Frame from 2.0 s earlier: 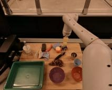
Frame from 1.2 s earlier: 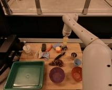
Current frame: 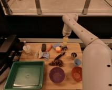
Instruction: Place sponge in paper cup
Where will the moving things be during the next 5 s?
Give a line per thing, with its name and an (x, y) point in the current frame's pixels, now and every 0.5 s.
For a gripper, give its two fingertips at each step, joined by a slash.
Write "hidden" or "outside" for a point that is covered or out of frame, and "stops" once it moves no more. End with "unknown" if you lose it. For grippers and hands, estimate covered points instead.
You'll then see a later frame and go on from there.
red-yellow apple: (58, 50) (58, 50) (58, 50) (58, 50) (58, 50) (58, 50) (58, 50) (58, 50) (58, 50) (56, 51) (56, 51)
robot's right gripper: (65, 45)/(65, 36) (65, 44)/(64, 36) (63, 44)/(60, 35) (62, 44)/(59, 35) (62, 44)/(59, 35) (62, 45)/(60, 36) (63, 45)/(60, 36) (62, 45)/(58, 37) (61, 47)/(57, 39) (59, 49)/(55, 41) (57, 49)/(55, 44)

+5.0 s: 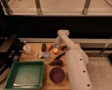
blue sponge: (55, 46) (52, 43) (49, 40) (46, 37) (42, 36) (42, 37) (34, 39) (25, 43) (24, 43) (24, 46) (24, 47)
robot's right gripper: (57, 49)/(55, 44) (56, 46)/(56, 46) (56, 41)/(56, 41) (48, 36)/(48, 36) (44, 36)/(44, 35) (44, 36)/(44, 36) (37, 38)/(36, 38) (27, 42)/(27, 41) (26, 42)/(26, 42) (27, 45)/(26, 44) (26, 46)/(25, 45)

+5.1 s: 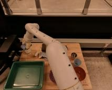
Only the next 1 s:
robot's right gripper: (27, 47)/(25, 45) (29, 49)/(23, 43) (29, 49)/(23, 42)

